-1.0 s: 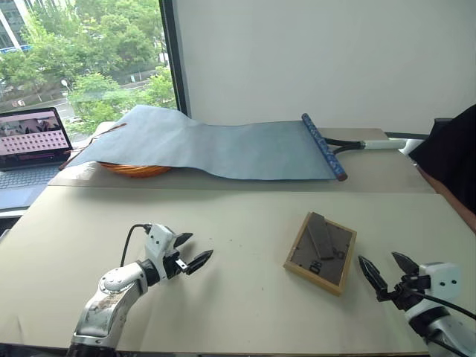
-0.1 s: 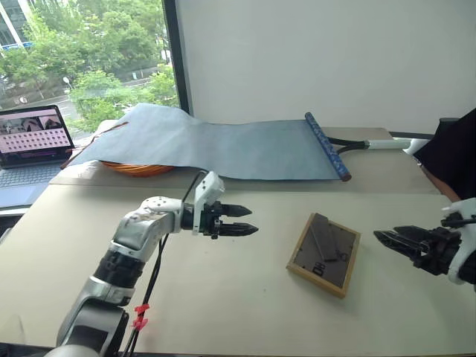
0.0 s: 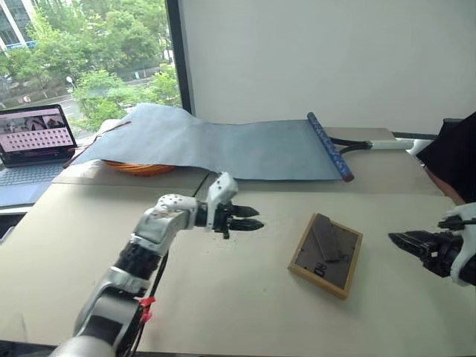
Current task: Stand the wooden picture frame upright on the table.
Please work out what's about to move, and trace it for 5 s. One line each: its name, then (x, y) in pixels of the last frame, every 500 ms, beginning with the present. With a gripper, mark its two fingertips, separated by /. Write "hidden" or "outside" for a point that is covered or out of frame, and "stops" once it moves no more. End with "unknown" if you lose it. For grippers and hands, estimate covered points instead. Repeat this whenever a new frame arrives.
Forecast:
wooden picture frame: (326, 256) (319, 253) (288, 247) (257, 244) (263, 244) (266, 244) (268, 247) (258, 249) (231, 226) (233, 223) (236, 220)
left gripper: (264, 225)/(260, 213) (281, 243)/(278, 239) (260, 250)/(258, 248) (229, 256)/(227, 254) (197, 222)/(195, 222) (238, 261)/(236, 263) (262, 256)/(254, 259) (263, 266)/(258, 267) (230, 244)/(226, 246) (230, 241)/(226, 243) (229, 238)/(225, 240)
right gripper: (388, 234)/(404, 232) (355, 250)/(360, 249) (315, 249)/(318, 247) (280, 240)/(283, 239) (317, 225)/(320, 224) (303, 257)/(306, 255) (292, 254)/(294, 251) (283, 252)/(285, 250) (293, 222)/(296, 220) (290, 220)/(296, 208) (287, 219)/(297, 196)

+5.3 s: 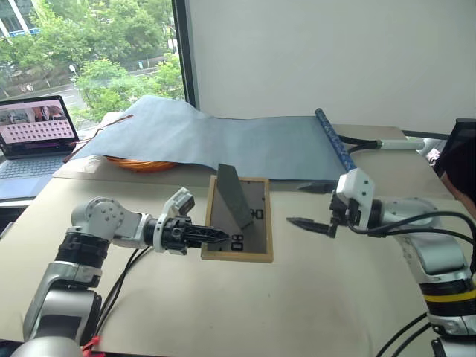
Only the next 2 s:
wooden picture frame: (238, 219) (241, 221) (244, 227) (252, 214) (262, 196)
left gripper: (229, 237)/(225, 239) (232, 237)/(227, 239) (235, 242)/(230, 243) (223, 234)/(215, 228) (209, 223)/(196, 209)
right gripper: (286, 219)/(297, 188) (270, 191)/(274, 207) (257, 197)/(262, 213) (256, 209)/(261, 215) (255, 220)/(260, 217)

